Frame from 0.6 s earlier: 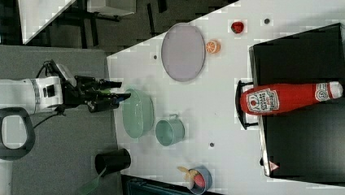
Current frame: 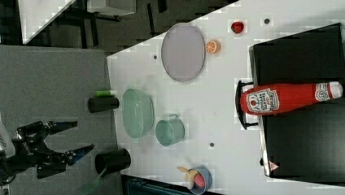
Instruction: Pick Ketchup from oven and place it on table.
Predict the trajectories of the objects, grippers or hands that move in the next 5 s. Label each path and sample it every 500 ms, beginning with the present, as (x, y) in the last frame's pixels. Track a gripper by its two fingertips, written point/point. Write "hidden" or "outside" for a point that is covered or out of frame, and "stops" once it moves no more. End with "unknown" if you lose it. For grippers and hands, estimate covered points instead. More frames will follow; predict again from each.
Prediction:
red plush ketchup bottle: (286, 98) (286, 98) (286, 98) (287, 98) (287, 99) (288, 100) (269, 95) (206, 77) (144, 62) (158, 86) (178, 100)
black two-finger gripper: (77, 124)/(94, 146) (155, 103)/(170, 134) (230, 84)/(244, 122) (262, 83)/(272, 121) (264, 85)/(270, 116) (265, 88)/(268, 111) (249, 85)/(255, 110) (198, 77)/(204, 93) (148, 72)/(154, 78) (162, 92)/(166, 98) (180, 105)/(184, 111)

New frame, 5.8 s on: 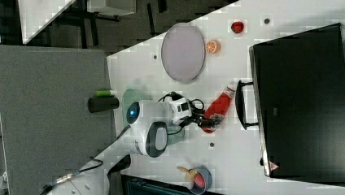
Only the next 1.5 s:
black two-finger gripper: (217, 116)/(219, 123) (175, 108)/(179, 122) (132, 100)/(139, 121) (109, 95)/(116, 121)

